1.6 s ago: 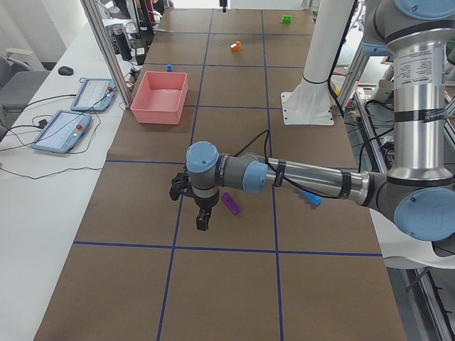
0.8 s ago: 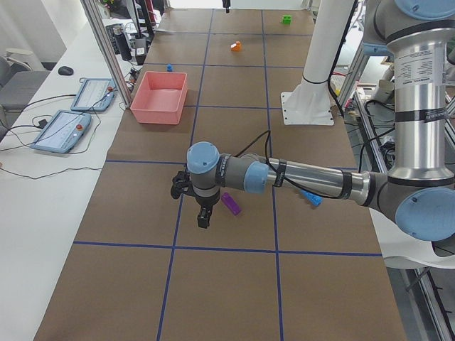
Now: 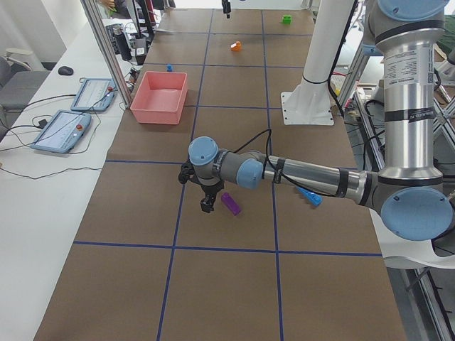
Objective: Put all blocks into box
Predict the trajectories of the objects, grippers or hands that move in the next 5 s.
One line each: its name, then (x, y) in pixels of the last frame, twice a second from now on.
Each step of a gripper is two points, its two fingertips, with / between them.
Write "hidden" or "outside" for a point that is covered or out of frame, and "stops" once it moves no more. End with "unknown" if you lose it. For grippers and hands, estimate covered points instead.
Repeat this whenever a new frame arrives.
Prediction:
purple block: (231, 204) (231, 204) (231, 204) (231, 204) (231, 204) (231, 204) (231, 204) (232, 203) (219, 168) (201, 123) (178, 103)
orange block: (236, 46) (236, 46) (236, 46) (236, 47) (226, 51) (205, 59) (189, 69) (182, 84) (178, 93) (175, 99) (175, 99)
robot's left gripper: (211, 209)/(221, 189) (212, 205)/(223, 186) (212, 203)/(222, 184) (212, 203)/(223, 185) (215, 201)/(229, 187) (219, 203)/(234, 190) (221, 206)/(235, 194) (224, 205)/(233, 197) (219, 182)/(224, 177) (195, 120)/(198, 115) (169, 94)/(171, 89)
robot's right gripper: (229, 20)/(225, 16) (228, 40)/(227, 34) (233, 50)/(233, 43) (234, 51)/(234, 47) (230, 50)/(230, 48) (203, 57)/(204, 54) (183, 71)/(186, 68) (177, 87)/(179, 85) (172, 87)/(175, 85) (162, 76)/(170, 70) (163, 58)/(171, 52)

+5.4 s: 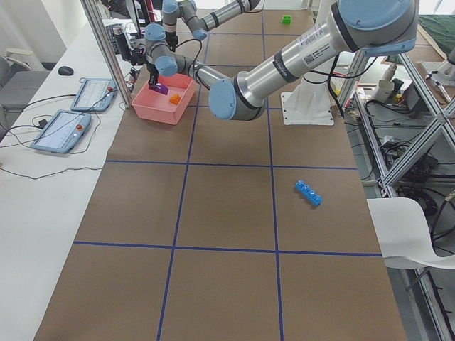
purple block: (159, 88) (154, 102) stops
small blue block: hidden hidden hidden hidden (165, 71) (167, 76) (170, 83) (173, 91) stops
robot's left gripper: (154, 89)/(156, 84) (151, 87)/(155, 75) (151, 84)/(155, 71) (156, 85)/(160, 72) (177, 116)/(182, 100) (209, 143)/(214, 126) (243, 174)/(250, 158) (268, 190)/(277, 175) (289, 193)/(299, 179) (303, 195)/(313, 183) (309, 193)/(313, 188)
robot's right gripper: (166, 59)/(174, 53) (168, 71)/(176, 65) (169, 72)/(174, 68) (160, 57)/(164, 55) (159, 66)/(163, 64) (162, 77)/(170, 72) (183, 51)/(190, 46) (220, 30)/(221, 24) (239, 25)/(238, 18) (243, 25)/(240, 19) (244, 25)/(241, 19)

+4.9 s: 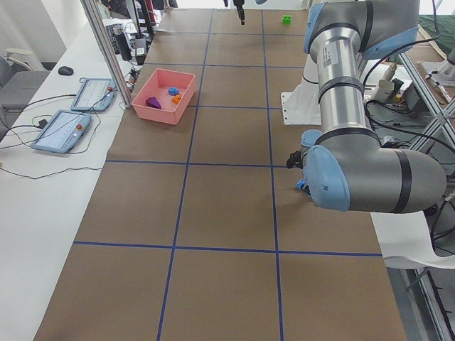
long blue block: (309, 193) (303, 180) (277, 150) (243, 118) (213, 95) (191, 85) (170, 75) (165, 80) (163, 90) (161, 94) hidden
green block: (287, 19) (287, 19) (287, 19) (287, 19) (287, 19) (287, 19) (287, 19) (280, 20) (271, 20) (243, 23) (215, 38)
robot's left gripper: (309, 194)/(314, 188) (306, 187)/(309, 183) (280, 155)/(282, 150) (239, 115)/(241, 110) (216, 99)/(218, 94) (200, 84)/(201, 79) (173, 76)/(174, 72) (160, 81)/(160, 76) (159, 82)/(160, 68) (169, 92)/(170, 77) (166, 103)/(171, 90)
robot's right gripper: (243, 25)/(241, 19) (248, 24)/(245, 17) (256, 19)/(253, 13) (263, 20)/(261, 14) (277, 20)/(277, 14) (284, 21)/(284, 15) (286, 21)/(286, 16) (286, 22)/(286, 20) (278, 22)/(278, 20) (241, 23)/(242, 22) (201, 25)/(202, 24)

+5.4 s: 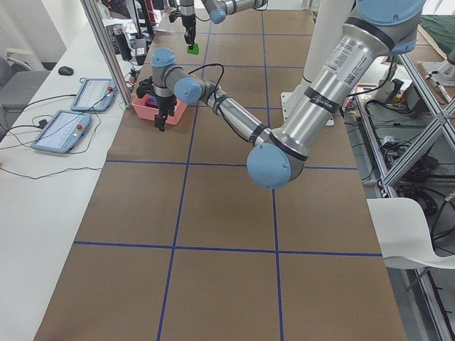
green block: (193, 49) (177, 70) (172, 87) (169, 104) stops
robot's left gripper: (162, 130)/(171, 116) (152, 160)/(165, 145) (161, 181)/(172, 163) (159, 195)/(172, 175) (164, 214)/(177, 192) (177, 233)/(188, 209) (180, 235)/(190, 211) (180, 235)/(190, 211) (184, 229)/(194, 205) (191, 224)/(202, 201) (193, 220)/(204, 198)
robot's right gripper: (192, 49)/(193, 47) (175, 71)/(178, 68) (167, 68)/(173, 63) (187, 38)/(192, 34) (214, 15)/(216, 10) (233, 9)/(234, 4) (236, 9)/(236, 4) (228, 8)/(229, 3) (224, 3)/outside stops

